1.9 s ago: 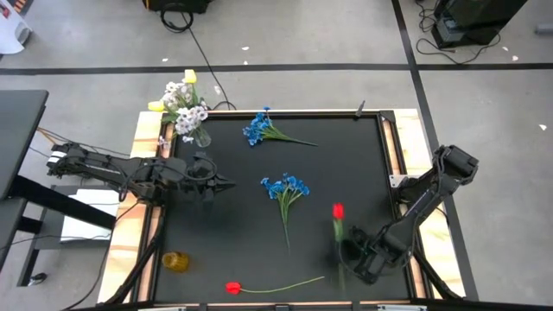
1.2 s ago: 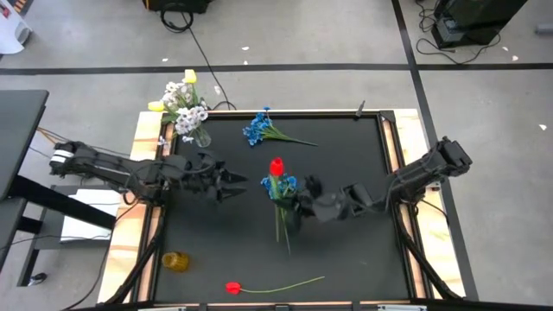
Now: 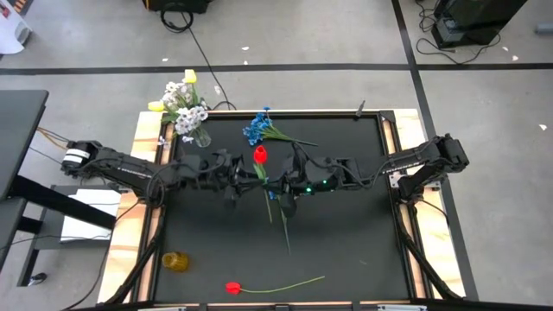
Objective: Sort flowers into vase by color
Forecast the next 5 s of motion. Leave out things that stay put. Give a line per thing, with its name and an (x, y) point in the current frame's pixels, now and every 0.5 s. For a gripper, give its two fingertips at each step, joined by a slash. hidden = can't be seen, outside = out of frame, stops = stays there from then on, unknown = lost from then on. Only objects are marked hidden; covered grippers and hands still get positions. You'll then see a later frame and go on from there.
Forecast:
red tulip with green leaves: (263, 176) (260, 173) (245, 160) (240, 155) (239, 148) (239, 145) (233, 153) (211, 176) (169, 211) (143, 229) (134, 234)
left gripper: (265, 179)/(264, 183) (263, 176)/(263, 179) (249, 164)/(249, 166) (243, 159)/(243, 161) (242, 151)/(242, 153) (243, 150)/(243, 152) (236, 159)/(236, 161) (213, 180)/(213, 182) (173, 212)/(171, 214) (149, 229)/(147, 231) (141, 235)/(139, 236)
right gripper: (263, 185)/(263, 188) (267, 181)/(268, 189) (298, 162)/(296, 170) (339, 155)/(339, 158) (357, 153)/(357, 155) (359, 151)/(359, 160) stops

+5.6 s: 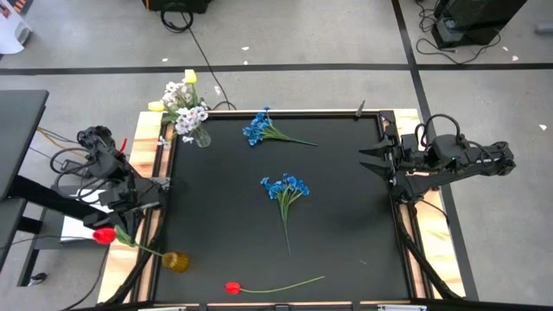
red tulip with green leaves: (123, 239) (141, 251) (145, 253) (145, 244) (144, 234) stops
left gripper: (132, 241)/(130, 242) (147, 250)/(144, 251) (141, 248)/(139, 249) (144, 243)/(134, 248) (152, 237)/(132, 246) (148, 216)/(127, 227) (162, 201)/(143, 212) (194, 189)/(181, 200) (226, 176)/(219, 189) (252, 164)/(251, 176) (257, 149)/(256, 159)

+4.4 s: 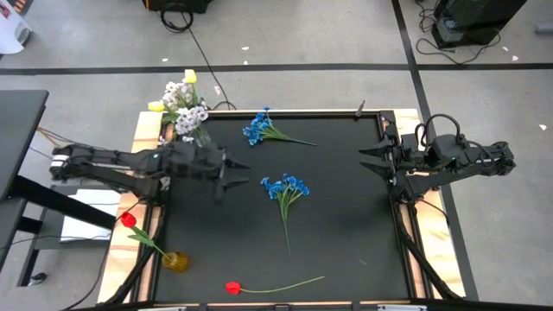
blue flower bunch: (269, 131) (269, 131) (269, 131) (269, 131) (269, 131) (269, 131) (270, 128) (272, 116) (267, 96) (255, 85) (250, 82)
left gripper: (251, 167)/(250, 180) (256, 152)/(255, 163) (261, 136)/(260, 146) (257, 136)/(256, 146) (253, 136)/(252, 145) (250, 136)/(249, 145) (248, 137)/(249, 145) (245, 138)/(249, 146) (246, 132)/(249, 140) (248, 117)/(251, 126) (253, 113)/(255, 121)
right gripper: (359, 151)/(359, 162) (355, 146)/(355, 157) (351, 140)/(351, 152) (328, 138)/(327, 150) (306, 136)/(303, 148) (288, 135)/(284, 145) (288, 136)/(285, 141) (285, 129)/(284, 132) (276, 118)/(275, 121) (263, 116)/(262, 118) (256, 117)/(256, 120)

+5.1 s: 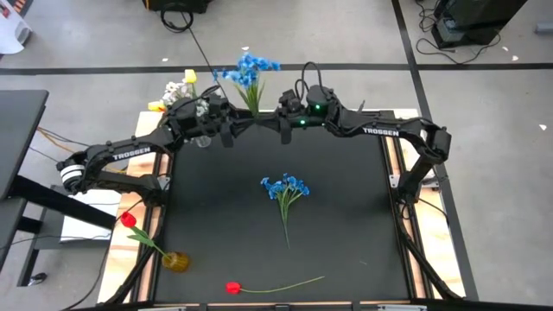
blue flower bunch: (250, 82) (246, 91) (244, 95) (242, 99) (241, 101) (239, 101) (235, 107) (216, 137) (187, 182) (159, 226) (150, 232)
left gripper: (255, 113)/(256, 121) (256, 120)/(256, 123) (254, 122)/(254, 124) (252, 123)/(252, 125) (251, 124)/(251, 126) (250, 123)/(250, 126) (244, 128)/(244, 131) (225, 154)/(224, 156) (197, 190)/(196, 192) (170, 227)/(167, 228) (161, 231)/(159, 232)
right gripper: (255, 118)/(255, 121) (253, 126)/(253, 130) (278, 127)/(278, 130) (310, 125)/(310, 128) (342, 122)/(342, 124) (355, 120)/(355, 126) (355, 121)/(355, 130) stops

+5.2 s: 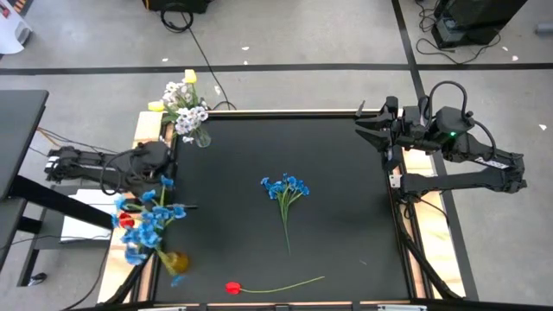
red tulip with green leaves: (140, 236) (140, 235) (139, 236) (139, 236) (139, 236) (139, 237) (138, 238) (130, 242) stops
blue flower bunch: (149, 230) (133, 227) (140, 228) (151, 227) (166, 226) (181, 224) (184, 221) (156, 238) (156, 244) (154, 243) (151, 245)
left gripper: (160, 230)/(157, 231) (149, 228)/(146, 229) (152, 227)/(150, 228) (159, 225)/(156, 226) (168, 222)/(165, 224) (176, 220)/(174, 222) (177, 219)/(175, 220) (163, 234)/(161, 236) (162, 240)/(159, 242) stops

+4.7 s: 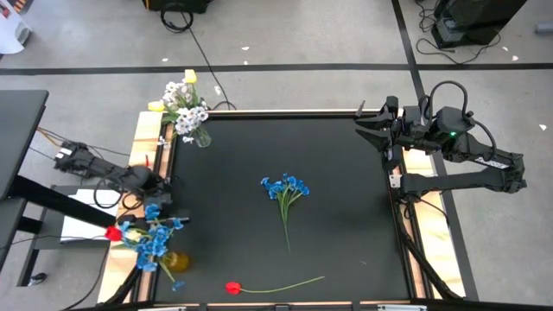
blue flower bunch: (154, 243) (153, 246) (166, 247) (166, 249) (160, 251) (166, 252) (156, 256) (164, 258) (173, 259) stops
left gripper: (161, 242)/(158, 243) (160, 244)/(158, 245) (168, 244)/(165, 245) (168, 246)/(165, 246) (165, 247)/(162, 248) (169, 247)/(163, 248) (167, 247)/(152, 249) (173, 245)/(155, 248) (180, 244)/(159, 248) (195, 228)/(176, 236) (218, 200)/(208, 208)

